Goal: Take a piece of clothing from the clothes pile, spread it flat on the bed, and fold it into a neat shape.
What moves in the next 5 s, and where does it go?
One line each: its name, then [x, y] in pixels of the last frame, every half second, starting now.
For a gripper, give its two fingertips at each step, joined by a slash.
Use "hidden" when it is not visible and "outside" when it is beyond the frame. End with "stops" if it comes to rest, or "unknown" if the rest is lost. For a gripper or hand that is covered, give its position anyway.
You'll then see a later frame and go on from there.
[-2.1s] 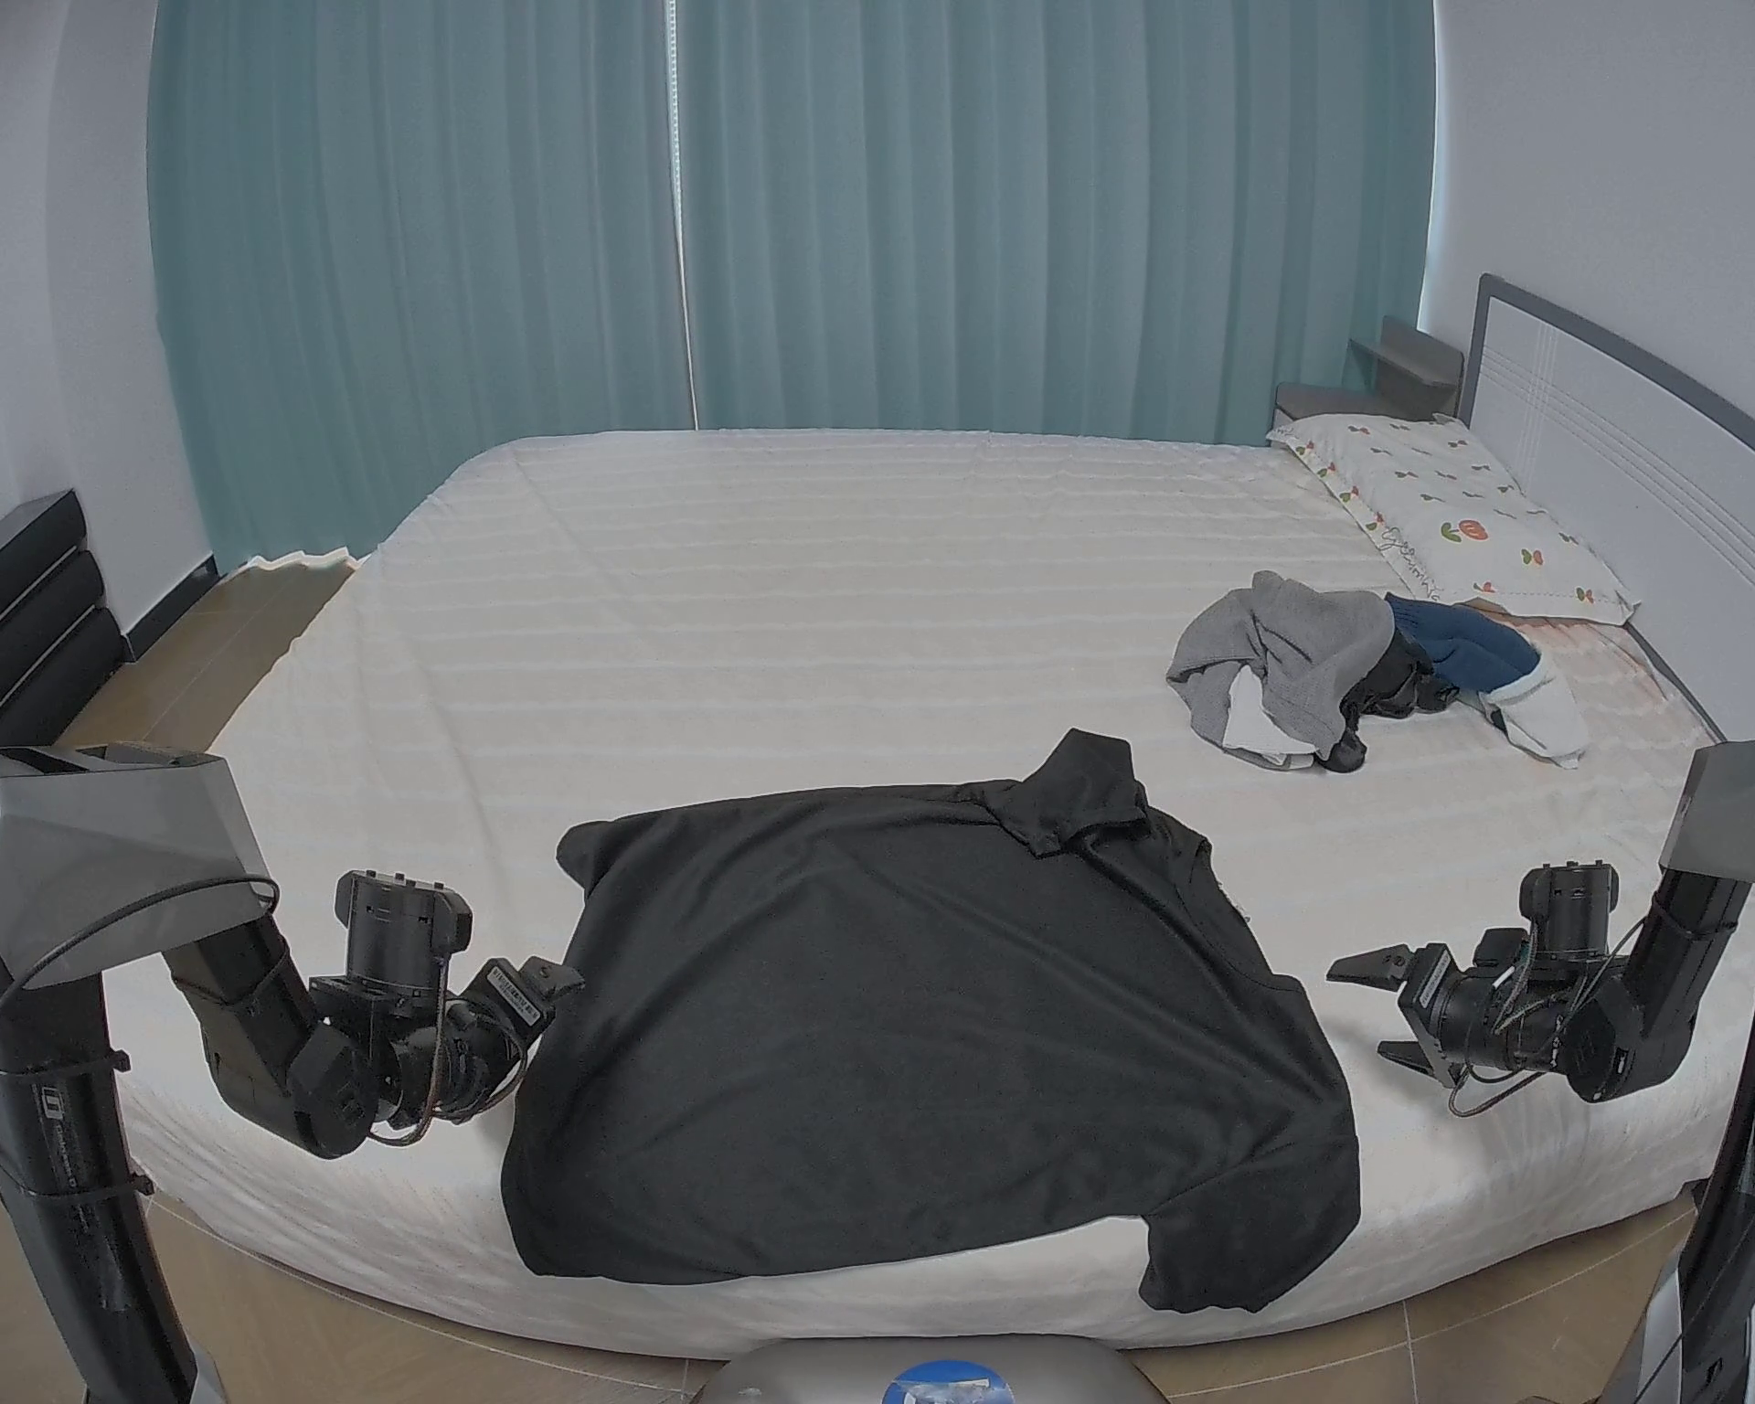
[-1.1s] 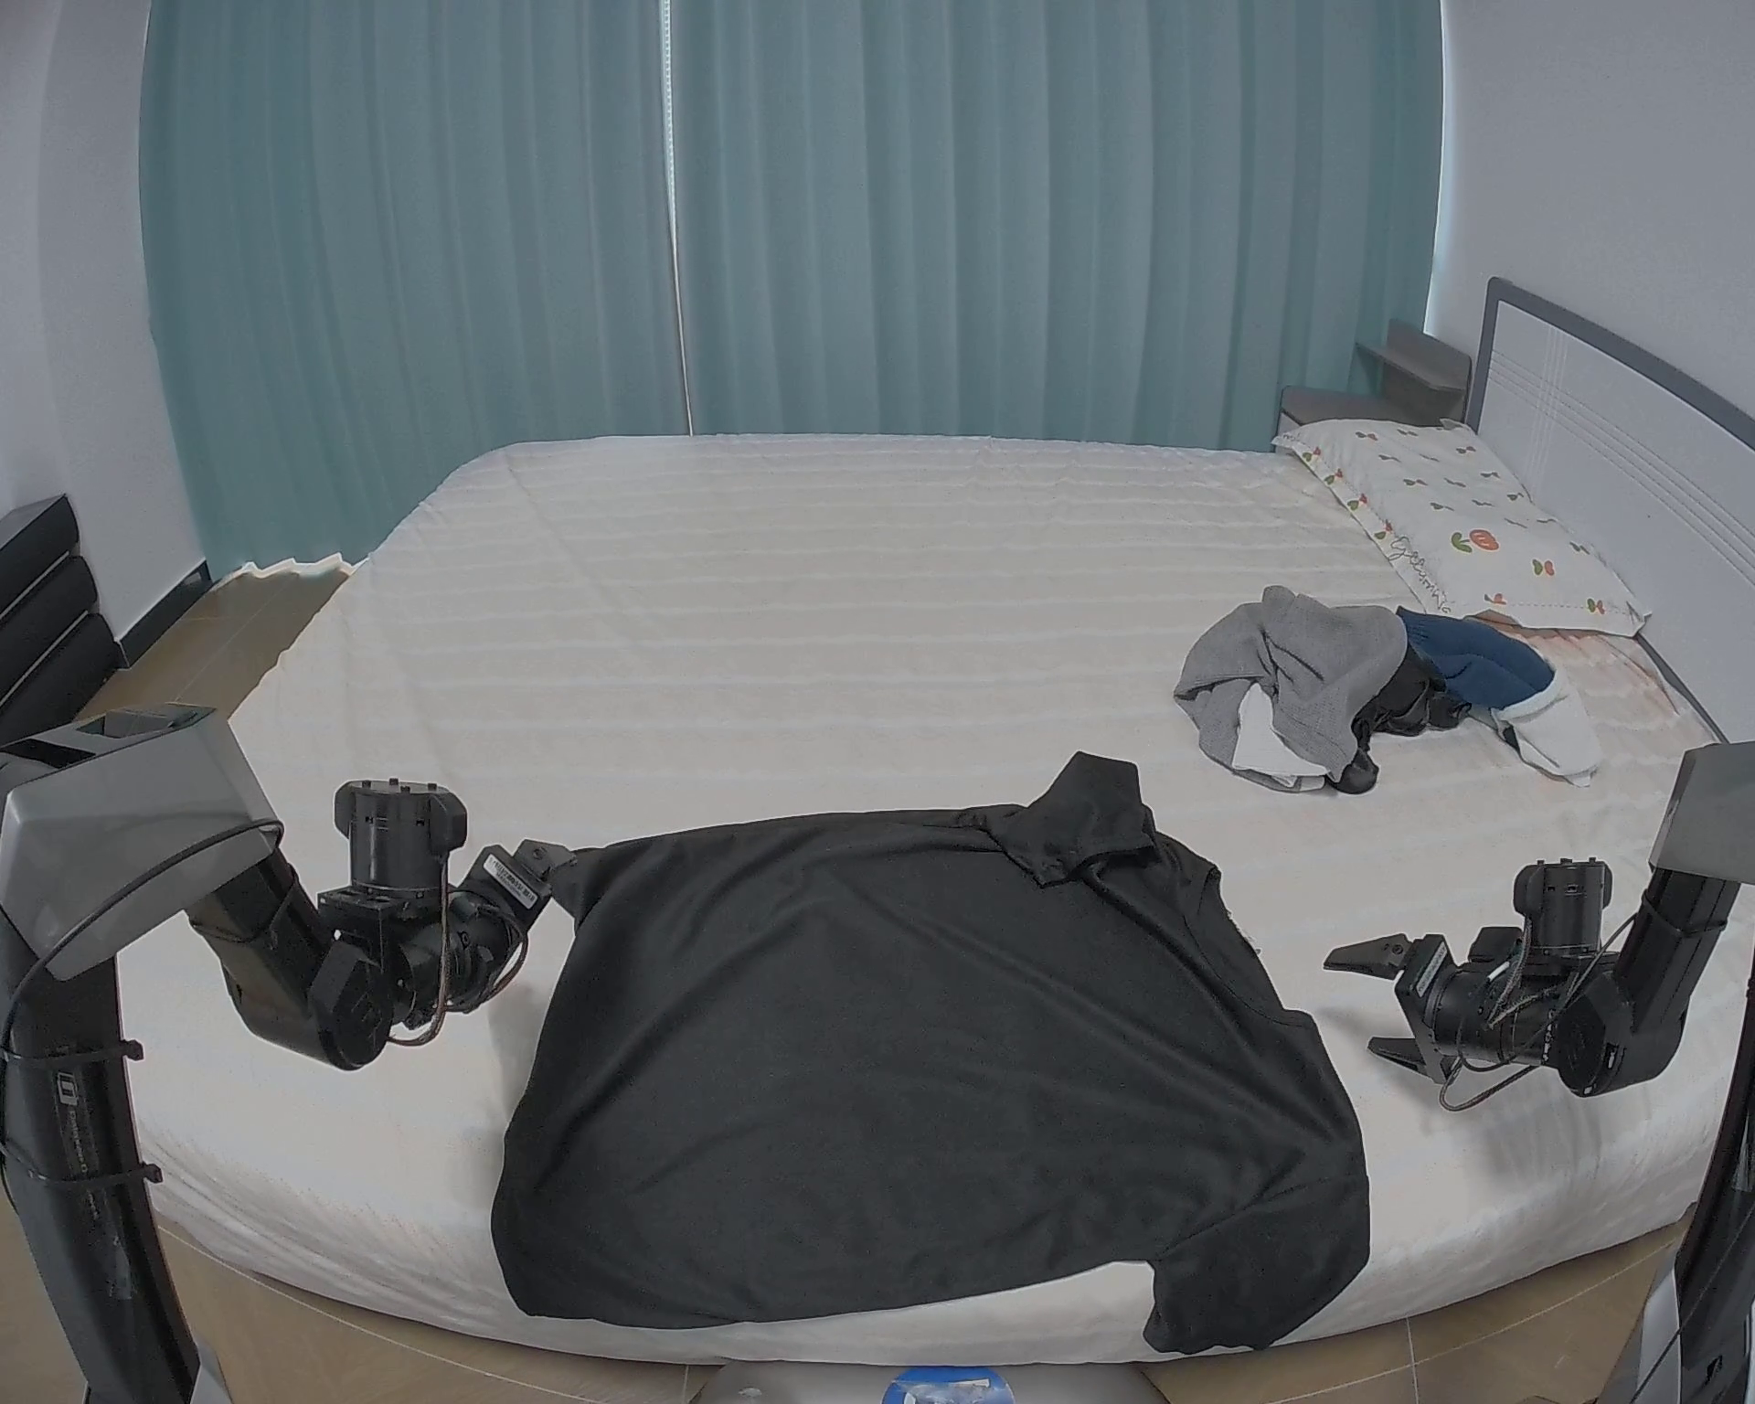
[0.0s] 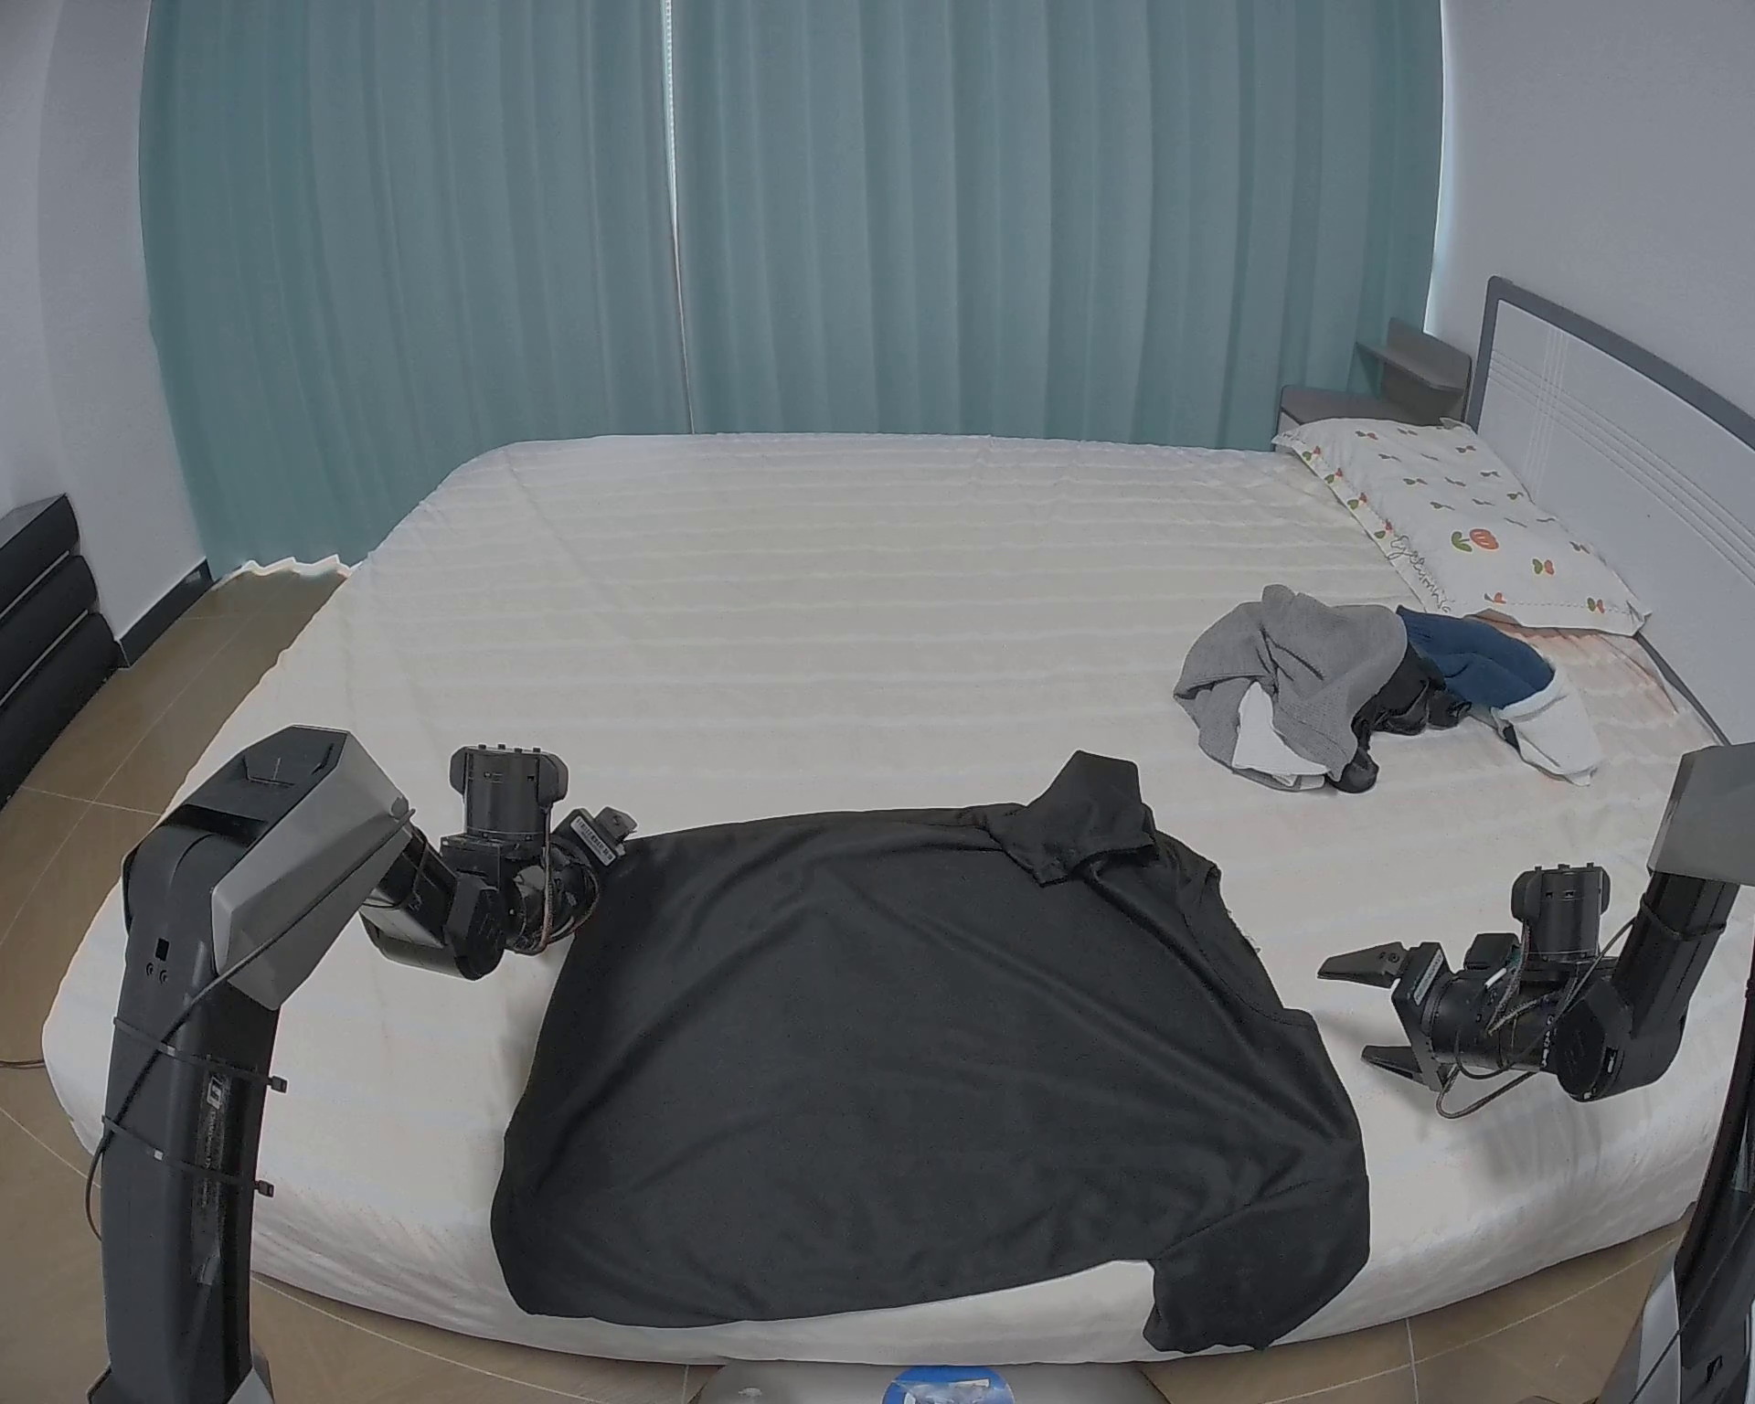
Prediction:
robot's left gripper: [555, 901]/[626, 829] [568, 837]/[572, 833] [566, 803]/[570, 799] [532, 826]/[594, 753] [526, 837]/[584, 762] [541, 778]/[544, 774] [539, 791]/[546, 781] [524, 856]/[576, 778] [554, 829]/[566, 813] [536, 776]/[539, 771] [520, 813]/[563, 748]

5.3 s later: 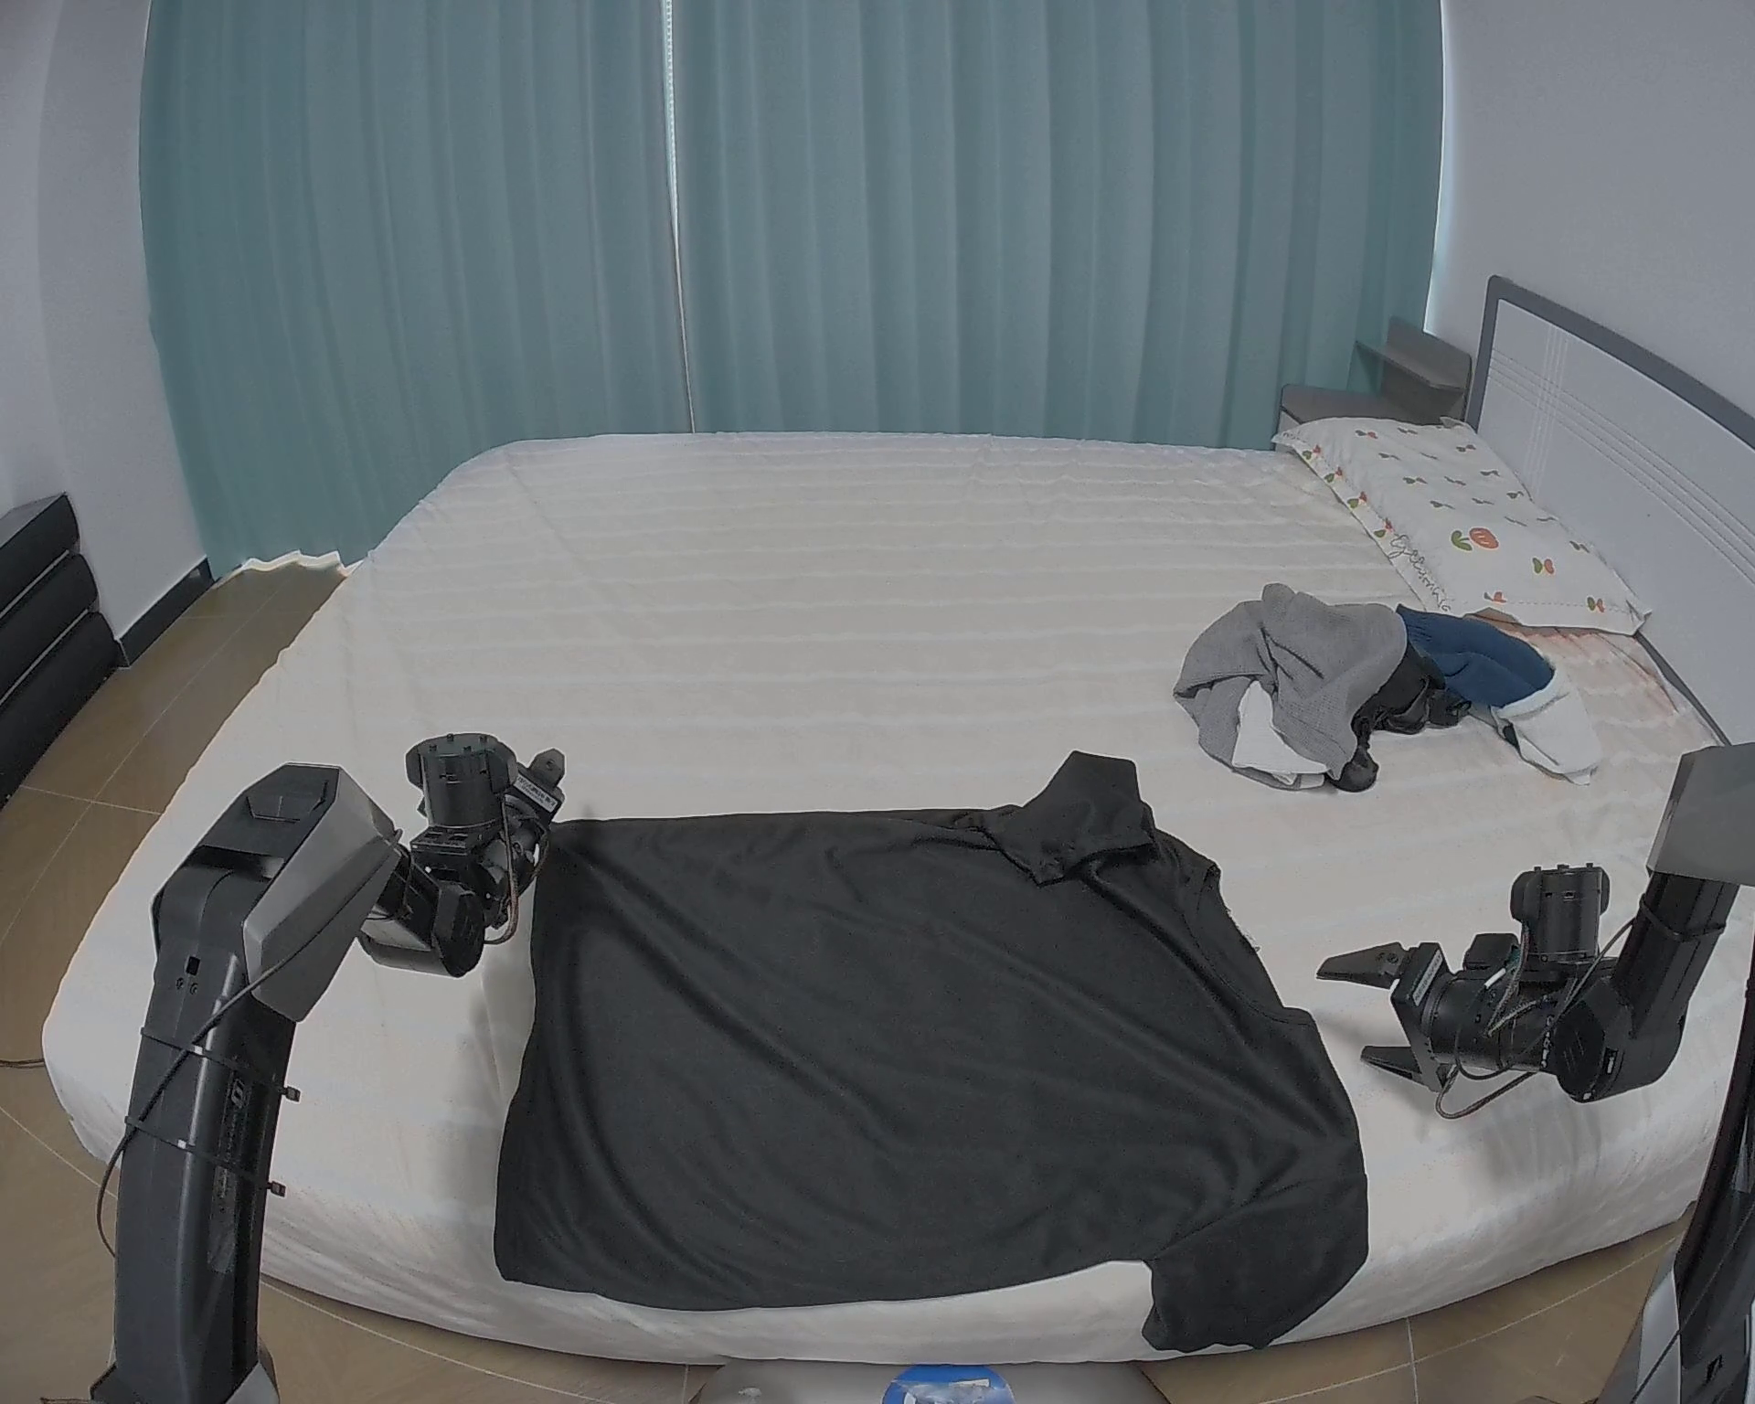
robot's left gripper: [503, 840]/[555, 761] [482, 909]/[531, 816] [496, 937]/[531, 833] [502, 944]/[537, 840] [503, 947]/[538, 843] stops
robot's right gripper: [1329, 959]/[1370, 1039] [1281, 924]/[1330, 1004] [1201, 874]/[1258, 951] [1207, 884]/[1267, 958] [1230, 913]/[1243, 929] [1245, 900]/[1248, 904] [1287, 885]/[1291, 888] [1310, 892]/[1314, 895] [1325, 896]/[1328, 899] [1300, 873]/[1355, 918] [1225, 797]/[1295, 863]

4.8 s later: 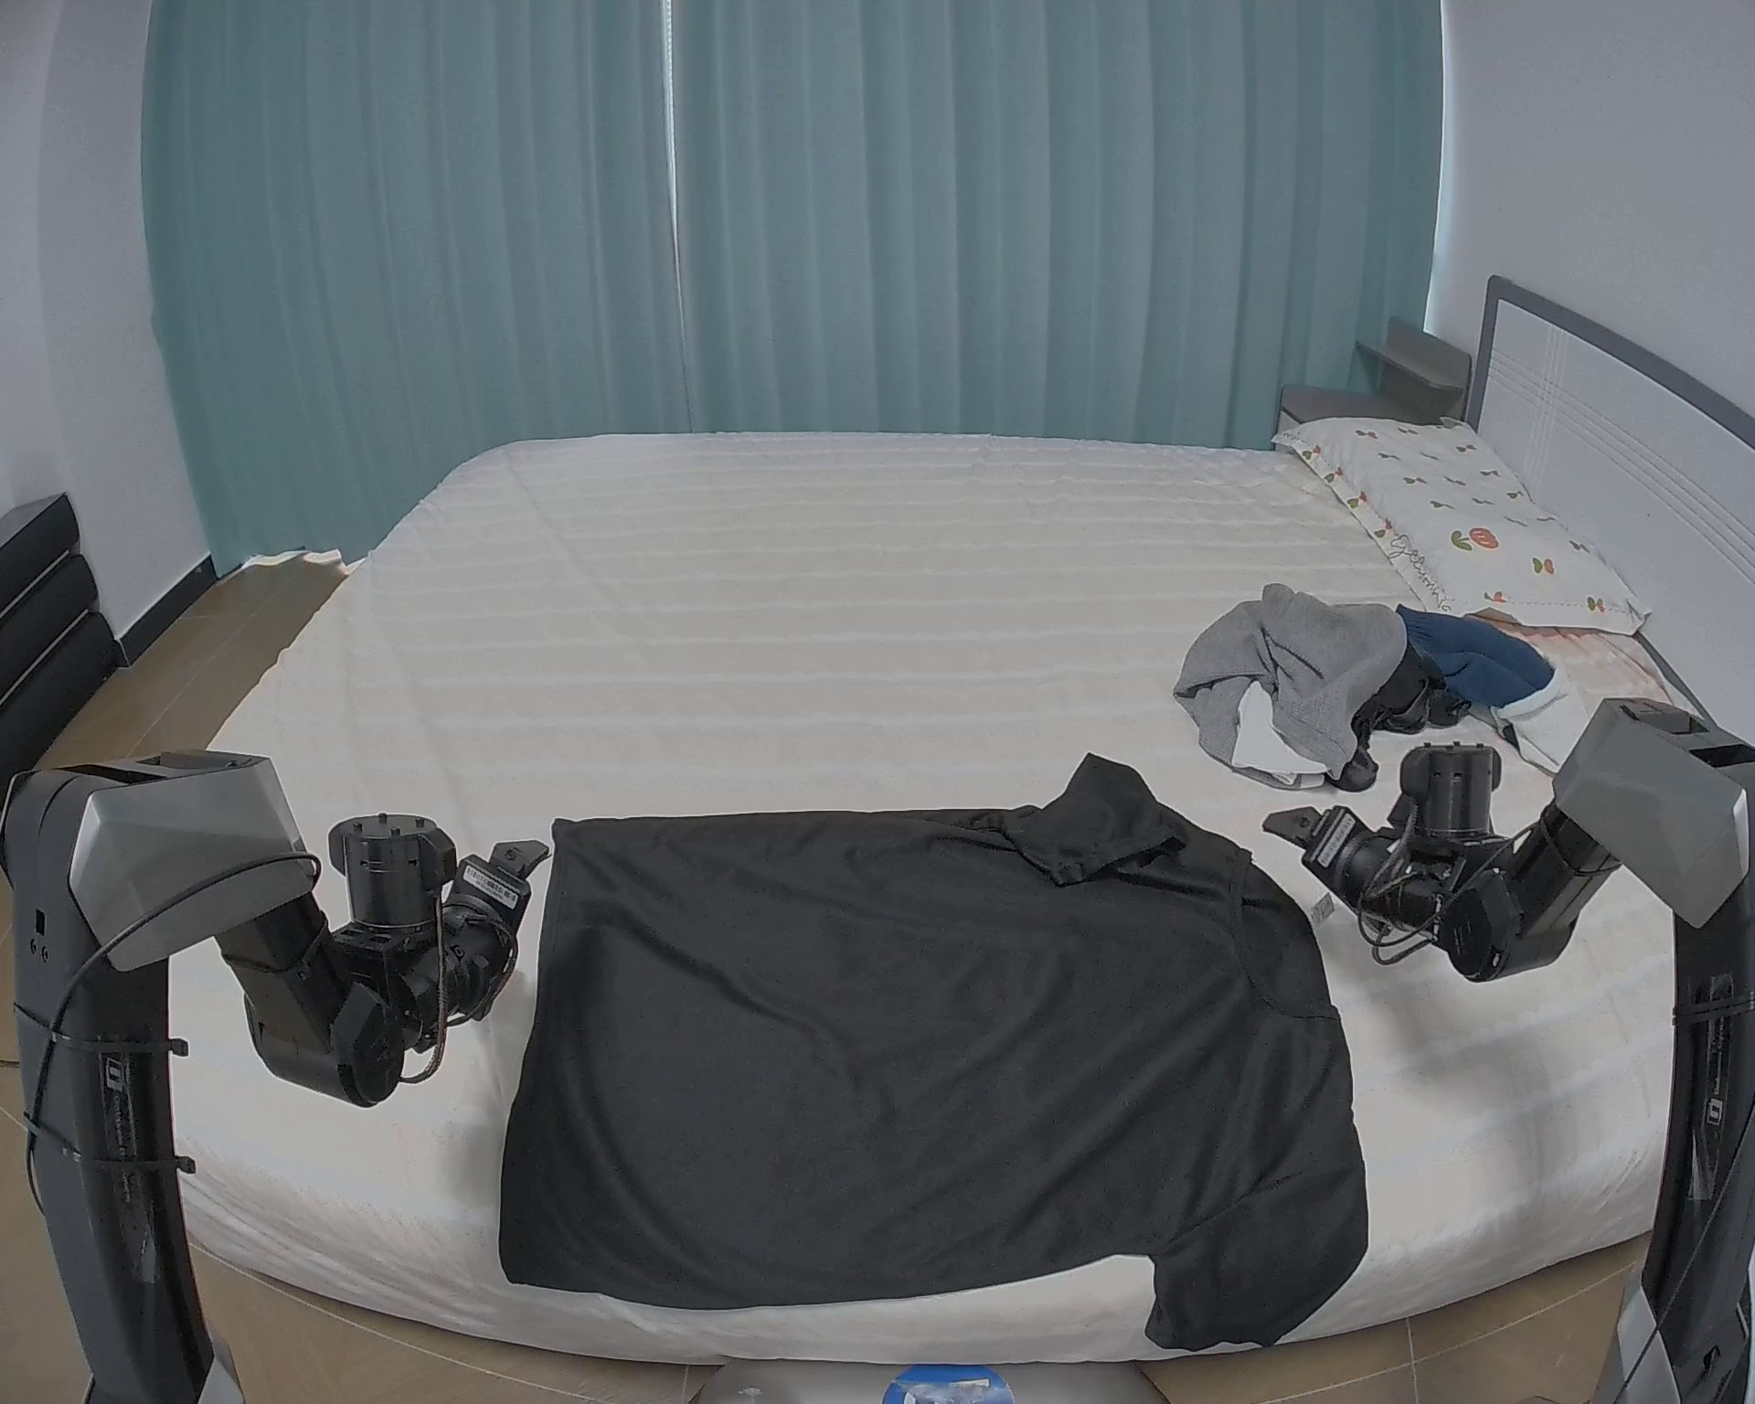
robot's right gripper: [1276, 814]/[1342, 877] [1133, 780]/[1210, 848] [1056, 804]/[1131, 874] [1086, 814]/[1101, 830] [1113, 800]/[1117, 804] [1094, 757]/[1163, 827] [1137, 703]/[1210, 774] [1105, 726]/[1182, 790] [1109, 772]/[1184, 821] [1149, 798]/[1153, 801] [1132, 672]/[1190, 709]

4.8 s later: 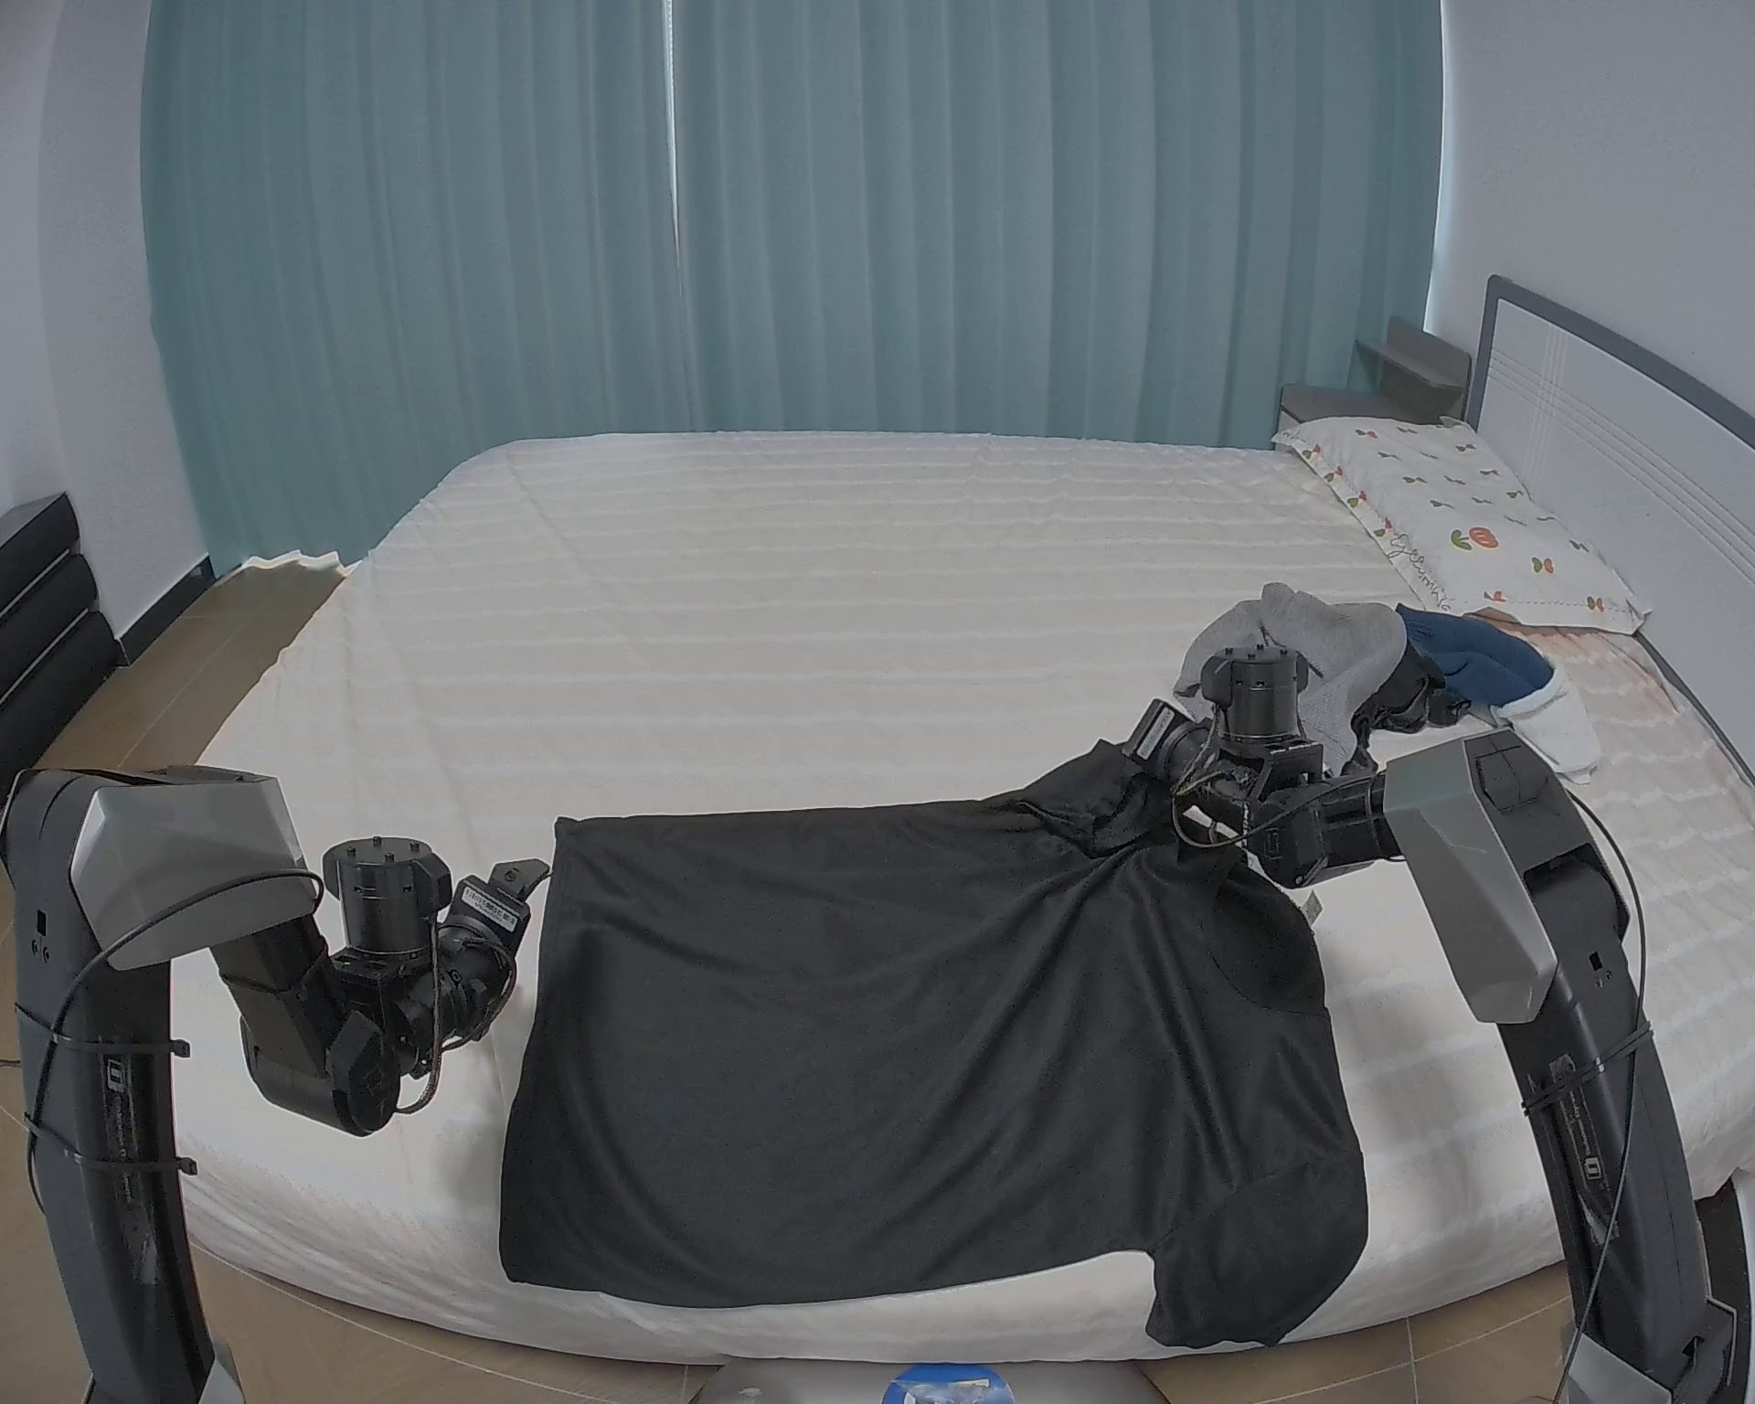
robot's left gripper: [504, 972]/[544, 872] [504, 972]/[543, 872] [503, 973]/[545, 874] [503, 973]/[545, 874] [503, 973]/[545, 874] [504, 975]/[547, 877] [507, 980]/[552, 883] [507, 981]/[552, 885] [512, 997]/[557, 900] [518, 1051]/[574, 961] [508, 983]/[559, 887]
robot's right gripper: [1149, 724]/[1157, 729] [1136, 694]/[1211, 744] [1124, 731]/[1205, 780] [1106, 767]/[1190, 805] [1147, 763]/[1152, 764] [1169, 717]/[1174, 719] [1159, 753]/[1188, 762] [1151, 728]/[1228, 775] [1224, 832]/[1301, 888] [1316, 989]/[1380, 1041] [1327, 1017]/[1380, 1077]

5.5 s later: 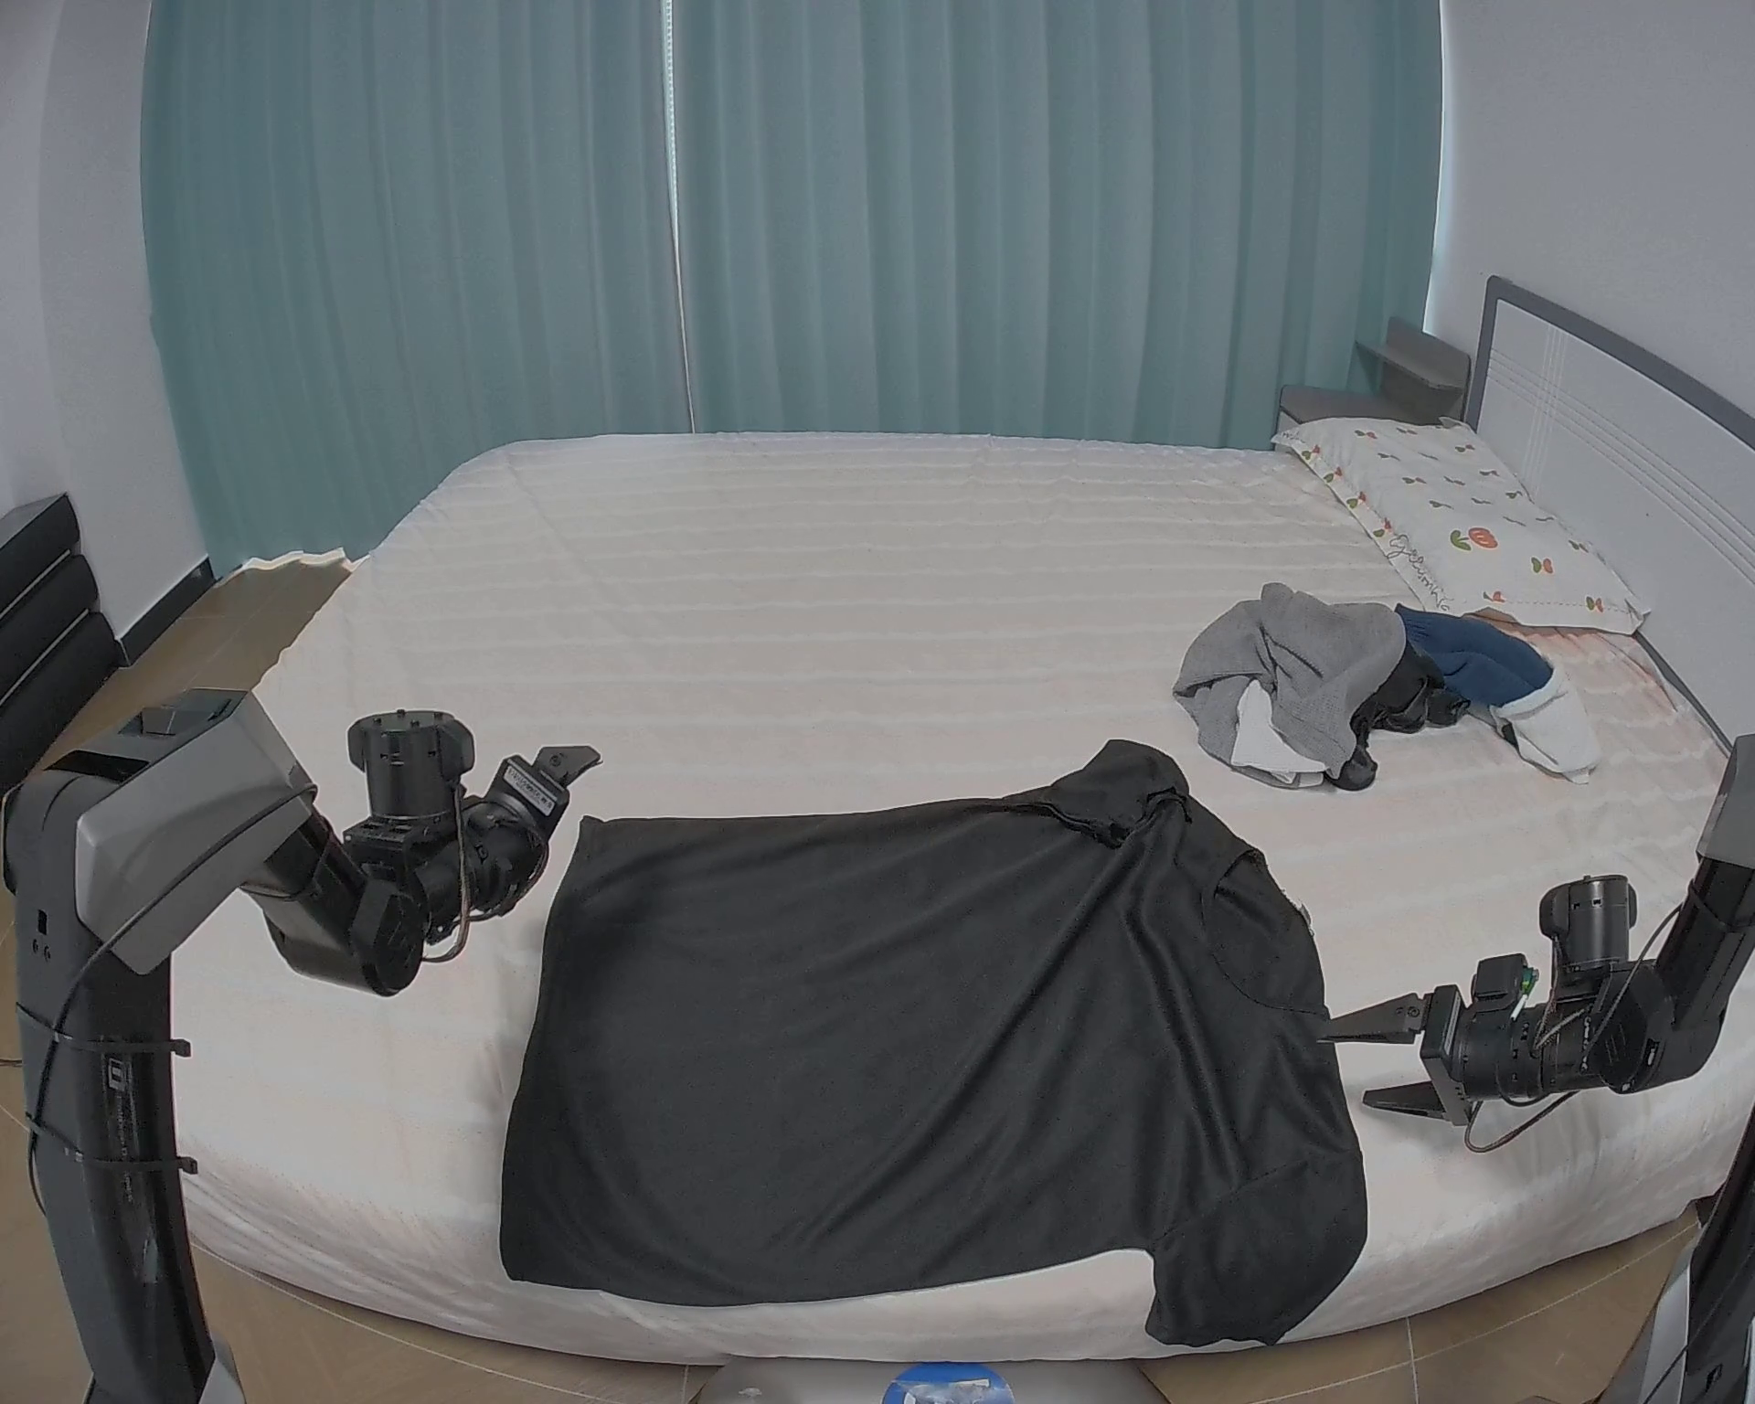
robot's left gripper: [543, 854]/[594, 761] [577, 820]/[632, 740] [575, 836]/[630, 759] [570, 847]/[631, 774] [587, 804]/[592, 799] [560, 772]/[563, 768] [533, 764]/[536, 760] [509, 763]/[512, 759] [505, 770]/[513, 759] [484, 810]/[539, 735] [487, 904]/[541, 815]

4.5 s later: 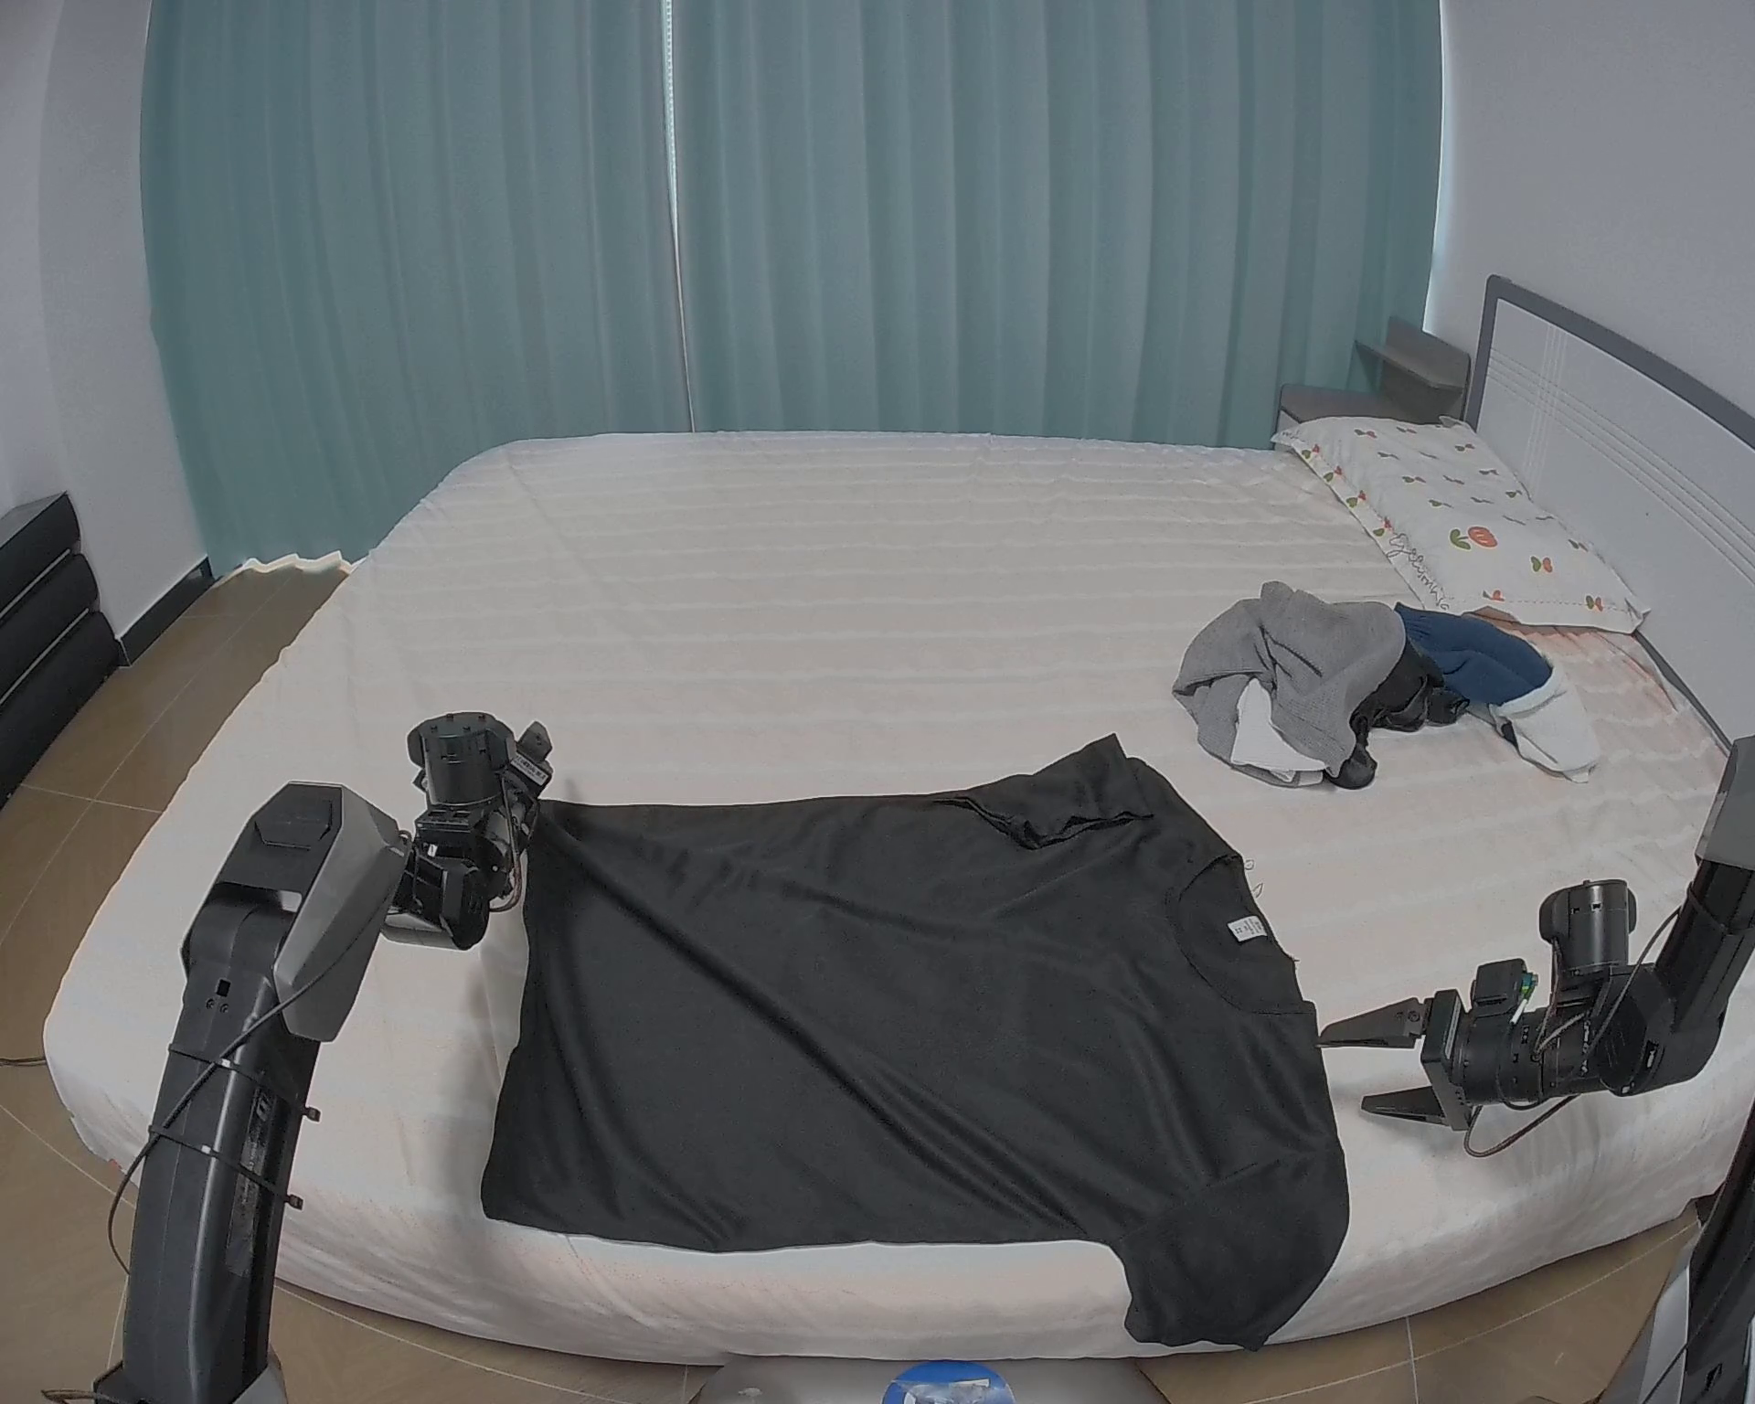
black T-shirt: [921, 1020] [921, 1020] [919, 976] [919, 968] [918, 968] [912, 969] [892, 975] stops
robot's left gripper: [484, 810]/[539, 735] [487, 904]/[541, 815] [478, 1043]/[537, 946] [475, 1116]/[561, 1048] [500, 1128]/[554, 1088] [490, 1132]/[495, 1129] [441, 1159]/[447, 1157] [423, 1185]/[429, 1184] [430, 1169]/[436, 1167] [429, 1163]/[435, 1161] [428, 1155]/[434, 1153]
robot's right gripper: [1328, 1027]/[1369, 1090] [1328, 1024]/[1369, 1088] [1321, 1023]/[1374, 1084] [1312, 1029]/[1361, 1094] [1308, 1047]/[1357, 1112] [1308, 1049]/[1357, 1114] [1307, 1051]/[1357, 1114] [1297, 1055]/[1354, 1113] [1245, 1070]/[1318, 1114] [1245, 1046]/[1292, 1075] [1271, 1001]/[1275, 1003]

